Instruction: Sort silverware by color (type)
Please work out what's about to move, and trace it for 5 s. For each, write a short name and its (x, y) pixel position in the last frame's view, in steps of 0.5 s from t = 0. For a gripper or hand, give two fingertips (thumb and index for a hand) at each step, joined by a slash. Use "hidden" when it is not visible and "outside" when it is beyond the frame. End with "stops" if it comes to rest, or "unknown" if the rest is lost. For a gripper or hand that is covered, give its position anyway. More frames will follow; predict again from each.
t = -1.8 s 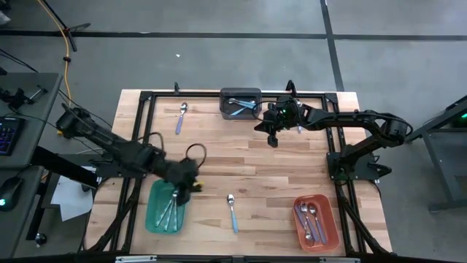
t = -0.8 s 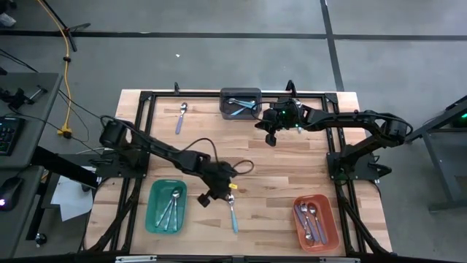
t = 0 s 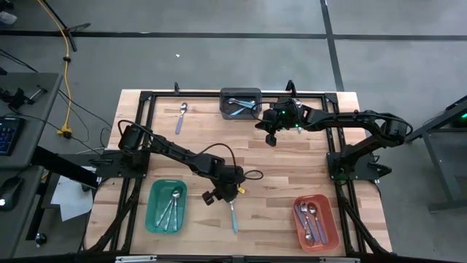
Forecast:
blue-handled spoon: (233, 213) (242, 208) (246, 205) (246, 205) (246, 205) (244, 182) (242, 159) (243, 107) (247, 99) (244, 102) (240, 103)
human hand: outside outside outside outside outside outside outside outside (212, 259)/(216, 248) (208, 256)/(213, 245) (201, 256)/(205, 245)
robot's left gripper: (233, 197)/(229, 200) (233, 192)/(231, 194) (236, 182)/(235, 184) (245, 194)/(241, 199) (244, 196)/(240, 200) (240, 190)/(240, 190) (235, 159)/(235, 159) (234, 111)/(234, 111) (241, 99)/(241, 99) (238, 102)/(238, 102) (237, 100)/(238, 102)
robot's right gripper: (256, 127)/(256, 127) (256, 127)/(256, 127) (256, 127)/(256, 127) (256, 126)/(256, 126) (254, 130)/(254, 130) (254, 131)/(254, 131) (258, 125)/(258, 125) (267, 124)/(267, 124) stops

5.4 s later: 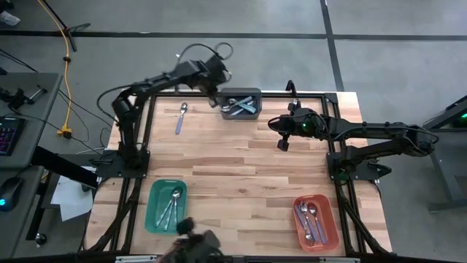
purple-handled spoon: (181, 118) (181, 118) (181, 118) (181, 118) (180, 118) (180, 118) (186, 118) (200, 115) (210, 113) (214, 117) (217, 119)
robot's left gripper: (216, 91)/(216, 91) (179, 96)/(180, 97) (178, 103)/(183, 106) (176, 115)/(181, 118) (177, 116)/(182, 119) (178, 118)/(179, 118) (180, 118)/(181, 119) (204, 115)/(205, 116) (211, 112)/(212, 113) (214, 117)/(215, 118) (215, 118)/(216, 119)
robot's right gripper: (270, 125)/(270, 125) (270, 125)/(270, 125) (270, 125)/(270, 125) (270, 125)/(270, 125) (270, 125)/(270, 125) (270, 125)/(270, 125) (270, 125)/(270, 125) (254, 121)/(254, 121) (225, 121)/(231, 112) (214, 115)/(221, 106) (214, 113)/(217, 108)

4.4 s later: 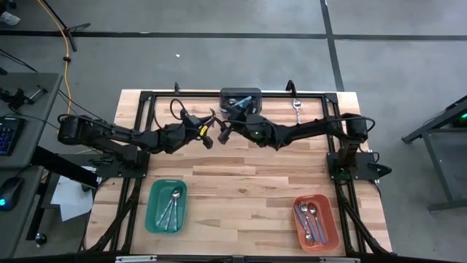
purple-handled spoon: (214, 117) (216, 118) (220, 119) (228, 118) (257, 143) (300, 199) (311, 224) stops
robot's left gripper: (213, 117)/(214, 118) (215, 118)/(216, 119) (222, 121)/(223, 122) (220, 120)/(224, 125) (221, 123)/(222, 127) (220, 125)/(221, 127) (221, 127)/(222, 129) (222, 129)/(223, 132) stops
robot's right gripper: (214, 116)/(221, 107) (213, 114)/(218, 108) (216, 111)/(216, 111) (220, 107)/(220, 107) (254, 125)/(254, 125) (291, 187)/(292, 187) (307, 211)/(307, 211) (311, 210)/(313, 208) (302, 204)/(304, 200) (261, 173)/(261, 173) (283, 117)/(283, 117)

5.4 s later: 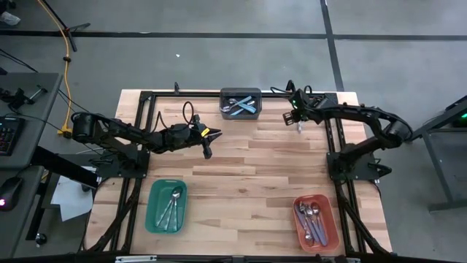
pale green-handled spoon: (298, 115) (298, 115) (284, 121) (270, 127) (256, 132) (257, 146) (257, 148) (258, 146) (258, 146) (242, 140) (197, 159)
robot's left gripper: (221, 131)/(222, 133) (221, 131)/(222, 133) (222, 132)/(223, 134) (223, 132)/(224, 134) (230, 136)/(231, 139) (246, 140)/(244, 149) (255, 144)/(253, 154) (260, 141)/(258, 150) (259, 144)/(259, 144) (247, 141)/(247, 141) (193, 158)/(193, 158)
robot's right gripper: (295, 115)/(300, 113) (297, 117)/(302, 116) (296, 119)/(296, 118) (277, 118)/(278, 118) (257, 135)/(257, 135) (256, 149)/(256, 149) (256, 150)/(256, 150) (256, 149)/(256, 149) stops

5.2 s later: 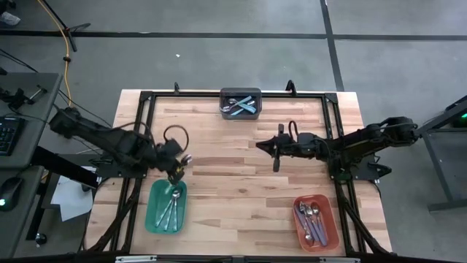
pale green-handled spoon: (179, 167) (166, 202) (169, 205) (169, 207) (167, 208) stops
robot's left gripper: (183, 166)/(183, 166) (169, 192)/(169, 192) (172, 198)/(172, 198) (174, 199)/(174, 199) (173, 196)/(174, 200) (194, 182)/(194, 182) (220, 157)/(220, 157) (213, 147)/(213, 147) (203, 142)/(203, 142) (194, 140)/(194, 140) (188, 135)/(188, 135)
robot's right gripper: (256, 145)/(256, 145) (256, 142)/(256, 142) (256, 142)/(256, 142) (256, 142)/(256, 142) (256, 143)/(256, 142) (256, 143)/(257, 143) (258, 134)/(258, 134) (263, 133)/(263, 133) (281, 138)/(281, 138) (288, 136)/(288, 136) (293, 137)/(293, 137)

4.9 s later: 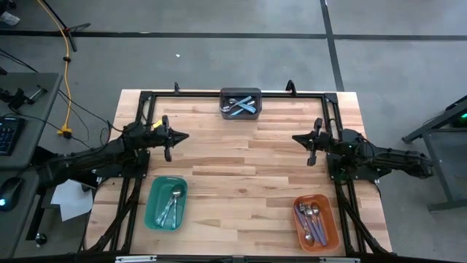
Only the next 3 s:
robot's left gripper: (189, 136)/(189, 136) (183, 132)/(183, 132) (182, 129)/(182, 129) (181, 124)/(181, 124) stops
robot's right gripper: (292, 137)/(292, 137) (296, 136)/(296, 136) (296, 132)/(296, 132) (297, 127)/(297, 127) stops

